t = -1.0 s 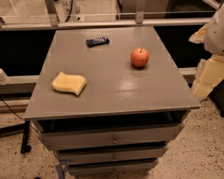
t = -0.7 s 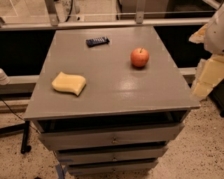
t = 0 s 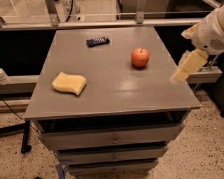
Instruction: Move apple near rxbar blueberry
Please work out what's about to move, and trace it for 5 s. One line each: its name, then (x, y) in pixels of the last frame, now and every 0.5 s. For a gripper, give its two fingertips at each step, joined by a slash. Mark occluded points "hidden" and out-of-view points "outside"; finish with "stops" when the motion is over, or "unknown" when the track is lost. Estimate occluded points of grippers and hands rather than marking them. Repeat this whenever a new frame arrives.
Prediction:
red apple: (140, 57) (140, 57) (140, 57) (140, 57) (140, 57) (140, 57) (141, 55) (146, 47) (148, 44) (143, 41) (134, 37)
robot gripper with yellow fingers: (173, 81)/(183, 34) (159, 70)/(176, 35) (147, 66)/(167, 38) (137, 64)/(158, 41) (129, 65)/(150, 44) (128, 62)/(142, 46) (129, 59)/(137, 47) (135, 50)/(142, 39) (137, 47)/(144, 36) (133, 44)/(140, 33) (125, 40)/(132, 30)

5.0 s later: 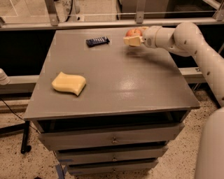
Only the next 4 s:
red apple: (134, 37) (127, 38) (123, 38) (120, 39) (119, 39) (118, 39) stops
robot gripper with yellow fingers: (125, 40)/(132, 30) (118, 41)/(126, 30) (114, 41)/(121, 31) (111, 42)/(119, 31) (111, 42)/(118, 31) (108, 45)/(122, 31) (109, 48)/(128, 30) (119, 47)/(140, 28) (138, 46)/(157, 25)

